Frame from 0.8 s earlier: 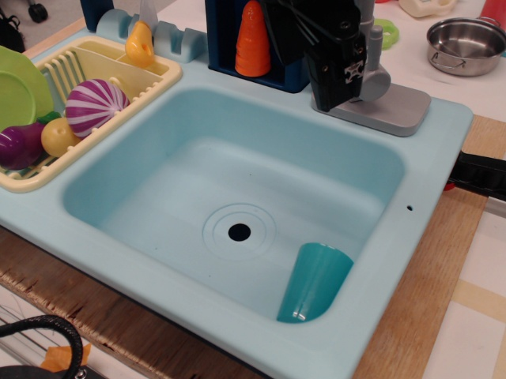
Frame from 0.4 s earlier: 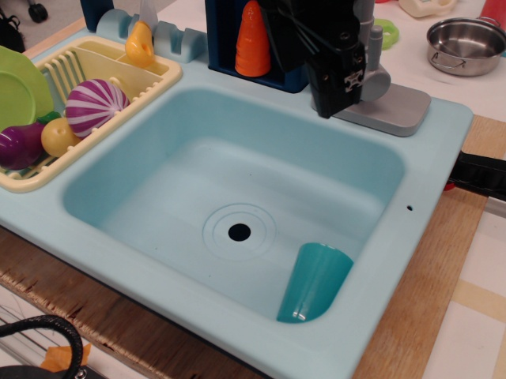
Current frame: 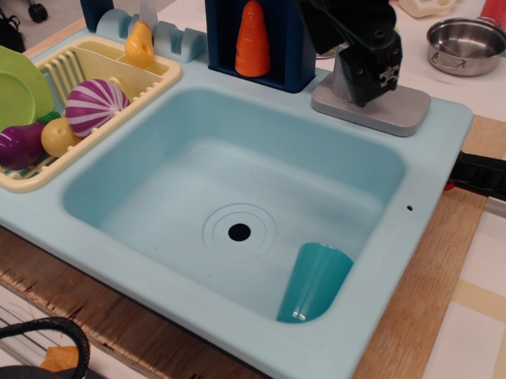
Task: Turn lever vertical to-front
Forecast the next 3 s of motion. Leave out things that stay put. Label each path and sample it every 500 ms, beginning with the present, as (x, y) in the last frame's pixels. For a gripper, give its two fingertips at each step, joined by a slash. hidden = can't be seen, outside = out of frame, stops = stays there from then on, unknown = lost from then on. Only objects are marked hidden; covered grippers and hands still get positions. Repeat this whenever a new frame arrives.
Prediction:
gray faucet lever: hidden (374, 69) (374, 69) (371, 71) (367, 77) (364, 84) (362, 88)
black robot gripper: (359, 103)/(388, 89) (391, 90)/(423, 73) (384, 78)/(423, 67) (366, 71)/(409, 67) (348, 91)/(386, 89) (329, 118)/(361, 115) (317, 133)/(345, 131)

